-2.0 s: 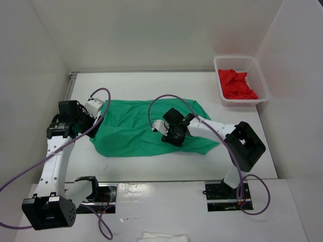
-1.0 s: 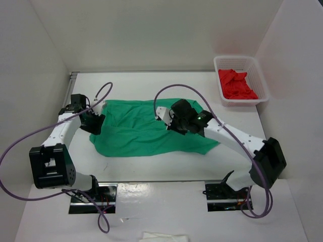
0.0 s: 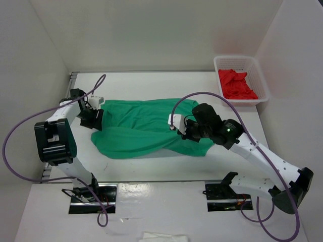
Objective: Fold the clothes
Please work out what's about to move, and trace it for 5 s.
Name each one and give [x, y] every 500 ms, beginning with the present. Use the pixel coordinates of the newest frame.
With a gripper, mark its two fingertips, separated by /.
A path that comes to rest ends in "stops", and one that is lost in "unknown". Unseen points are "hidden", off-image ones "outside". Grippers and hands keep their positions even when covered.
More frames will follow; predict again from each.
green shirt: [150, 128] [150, 128] [150, 123] [146, 104] [146, 104] [147, 108] [147, 118] [148, 128] [148, 131] stops
robot's left gripper: [93, 128]/[102, 130] [98, 135]/[100, 135] [93, 115]/[93, 115] [74, 72]/[74, 72] [67, 72]/[67, 72] [80, 118]/[80, 118] [76, 134]/[86, 144] [76, 132]/[88, 143] [80, 123]/[90, 130] [86, 128]/[93, 134] [82, 126]/[91, 132]
robot's right gripper: [182, 134]/[182, 134] [183, 135]/[183, 135] [186, 126]/[186, 126] [198, 66]/[198, 66] [203, 67]/[203, 67] [207, 111]/[207, 111] [200, 149]/[201, 133] [191, 140]/[195, 124] [183, 135]/[188, 121] [185, 139]/[188, 126] [182, 162]/[182, 153]

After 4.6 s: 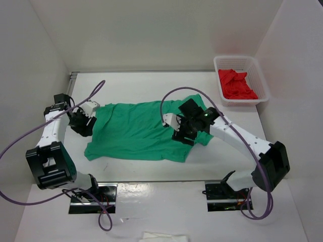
green shirt: [148, 131] [148, 131] [148, 131] [148, 130] [151, 129] [155, 129] stops
robot's left gripper: [85, 129]/[92, 134] [82, 125]/[90, 131] [83, 128]/[91, 134] [83, 129]/[91, 135] [86, 133]/[93, 139] [87, 134]/[94, 140] [86, 128]/[96, 133] [80, 120]/[96, 125] stops
robot's right gripper: [184, 143]/[186, 131] [183, 163]/[182, 153] [181, 161]/[181, 154] [186, 144]/[186, 144] [212, 136]/[212, 135] [211, 137]/[216, 123] [161, 145]/[161, 138] [130, 167]/[128, 157] [130, 171]/[129, 162] [129, 166]/[128, 158] [128, 162]/[127, 154]

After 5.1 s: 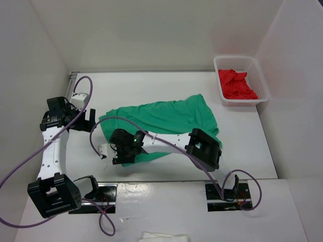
green shirt: [157, 129] [157, 129] [157, 129] [157, 129] [157, 129] [159, 128] [160, 128] [162, 128] stops
robot's left gripper: [80, 122]/[96, 126] [80, 122]/[96, 126] [80, 122]/[96, 126] [81, 122]/[96, 126] [81, 122]/[97, 126] [82, 123]/[98, 127] [83, 123]/[98, 127] [91, 126]/[105, 131] [98, 125]/[109, 130] [105, 128]/[113, 133] [111, 131]/[112, 132]
robot's right gripper: [126, 162]/[125, 153] [127, 161]/[125, 153] [128, 164]/[127, 156] [129, 164]/[128, 159] [129, 161]/[129, 161] [129, 146]/[129, 146] [140, 152]/[140, 152] [155, 164]/[155, 164] [166, 174]/[166, 173] stops

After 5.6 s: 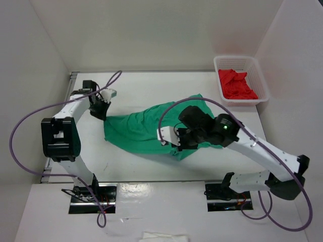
green shirt: [163, 129] [153, 128] [143, 129] [135, 102] [132, 81] [140, 88] [147, 95] [145, 94] [136, 78] [128, 59] [128, 47]
robot's left gripper: [105, 120]/[105, 120] [84, 102]/[84, 102] [66, 112]/[66, 112] [49, 68]/[49, 68] [22, 33]/[22, 33] [14, 38]/[14, 38] outside outside outside outside outside
robot's right gripper: [179, 145]/[179, 145] [184, 145]/[184, 145] [182, 150]/[182, 150] [193, 88]/[193, 88] [240, 51]/[240, 51] [270, 42]/[270, 42] [287, 35]/[287, 35] [305, 32]/[305, 32] [249, 8]/[249, 8] outside outside

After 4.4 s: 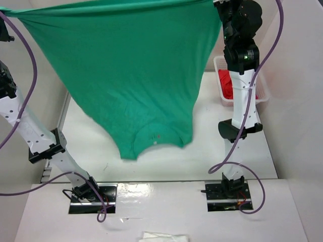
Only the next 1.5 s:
green shirt: [130, 67] [124, 43] [138, 60] [140, 71]
robot's left gripper: [0, 9]/[0, 9] outside [27, 36]/[27, 36] [5, 29]/[5, 29]
robot's right gripper: outside outside [234, 26]/[234, 26] [272, 19]/[272, 19]

